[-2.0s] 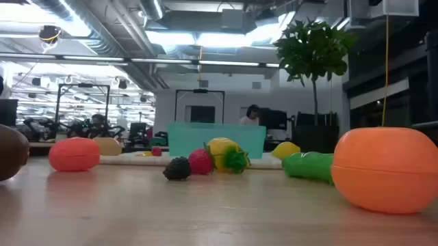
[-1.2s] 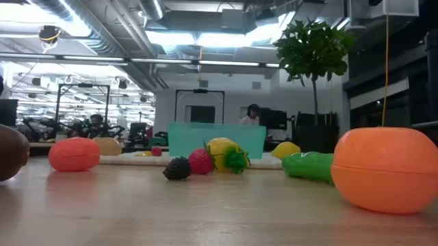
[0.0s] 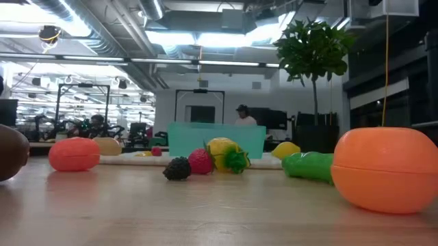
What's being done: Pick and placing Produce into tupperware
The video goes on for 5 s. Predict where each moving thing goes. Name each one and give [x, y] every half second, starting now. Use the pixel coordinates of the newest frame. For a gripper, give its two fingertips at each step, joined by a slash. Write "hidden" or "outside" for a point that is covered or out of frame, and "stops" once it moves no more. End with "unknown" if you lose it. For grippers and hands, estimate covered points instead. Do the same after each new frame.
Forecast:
robot's left gripper: outside outside outside outside outside outside outside outside [132, 32]/[132, 32] [139, 43]/[139, 43] [142, 64]/[142, 64]
robot's right gripper: outside outside outside outside outside outside outside [338, 2]/[335, 6] [329, 36]/[326, 40] [326, 36]/[324, 39] [315, 50]/[313, 52]

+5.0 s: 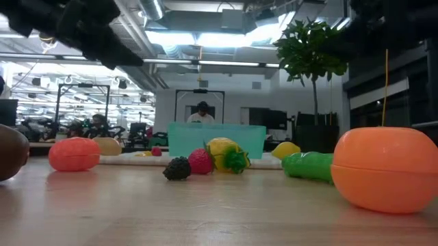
tan toy potato: [105, 146] [105, 146] [105, 146] [105, 146] [105, 146] [107, 146] [113, 147] [116, 147] stops
robot's left gripper: [142, 64]/[142, 64] [130, 88]/[130, 88] [133, 91]/[131, 93] [109, 104]/[105, 103] [106, 108]/[109, 104] [100, 133]/[103, 134] [107, 143]/[110, 145] [110, 144]/[115, 146] [111, 143]/[116, 146] [113, 143]/[120, 145] [118, 142]/[126, 144]

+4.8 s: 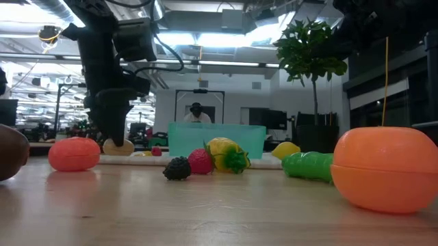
tan toy potato: [118, 147] [118, 147] [118, 147] [118, 147] [117, 147] [116, 148] [124, 137] [145, 103] [155, 60] [151, 45] [151, 50]
robot's left gripper: [113, 143]/[120, 146] [123, 141]/[130, 143] [116, 145]/[123, 149] [113, 152]/[120, 156] [116, 152]/[124, 156] [114, 153]/[119, 156] [112, 145]/[115, 148] [147, 109]/[150, 108] [161, 65]/[162, 59] [156, 56]/[152, 48] [156, 48]/[149, 39]
robot's right gripper: [312, 56]/[310, 58] [312, 56]/[310, 58] [312, 56]/[310, 58] [312, 56]/[310, 58] [312, 56]/[310, 58] [312, 56]/[310, 58] [312, 56]/[310, 58] [311, 61]/[309, 63] [301, 66]/[300, 67] [293, 51]/[291, 53] [301, 54]/[299, 56]

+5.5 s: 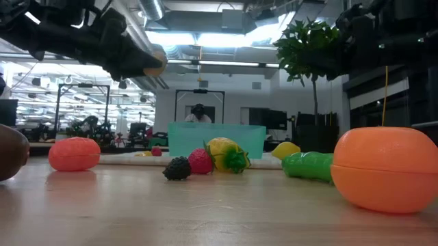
tan toy potato: [154, 63] [172, 76] [185, 89] [192, 102] [196, 110] hidden hidden hidden hidden hidden hidden
robot's left gripper: [160, 72]/[161, 66] [173, 83]/[177, 79] [194, 91]/[198, 88] [191, 110]/[194, 109] [193, 124]/[196, 124] [187, 141]/[190, 142] [187, 142]/[190, 145] [187, 139]/[190, 142] [198, 92]/[200, 91] [173, 79]/[172, 76] [149, 68]/[144, 61]
robot's right gripper: [296, 62]/[296, 64] [296, 62]/[296, 64] [296, 63]/[296, 65] [296, 68]/[296, 69] [296, 69]/[296, 71] [296, 69]/[296, 71] [296, 69]/[296, 71] [296, 69]/[296, 71] [296, 69]/[296, 71] [297, 73]/[296, 74] [297, 73]/[296, 76]

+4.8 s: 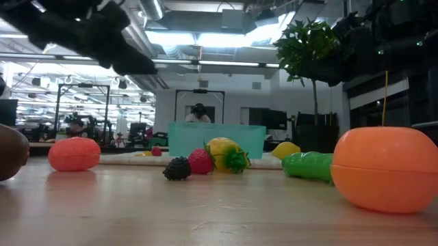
yellow toy lemon: [286, 151] [286, 151] [286, 151] [286, 151] [286, 151] [286, 151] [286, 151] [286, 151] [284, 139] [285, 115] [288, 102]
robot's left gripper: [157, 71]/[153, 65] [141, 72]/[137, 65] [138, 72]/[133, 65] [138, 73]/[133, 66] stops
robot's right gripper: [297, 73]/[296, 75] [298, 71]/[296, 79] [293, 85]/[293, 90] [282, 113]/[282, 112] [285, 141]/[283, 138] [284, 150]/[283, 147] [287, 164]/[285, 160] [284, 162]/[283, 158] [283, 152]/[282, 149] [285, 120]/[287, 120] [281, 104]/[282, 109]

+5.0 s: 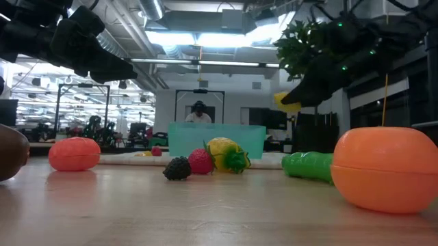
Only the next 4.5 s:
yellow toy lemon: [288, 102] [293, 82] [294, 81] [273, 81] [250, 83] [224, 93] [220, 102] [225, 103] [217, 116] hidden
robot's right gripper: [281, 104]/[282, 109] [288, 83]/[283, 90] [287, 82]/[284, 89] [275, 75]/[274, 82] [238, 84]/[241, 89] [214, 91]/[219, 95] [215, 108]/[218, 112] [220, 109]/[224, 111] [212, 124]/[216, 126] [211, 134]/[216, 135]

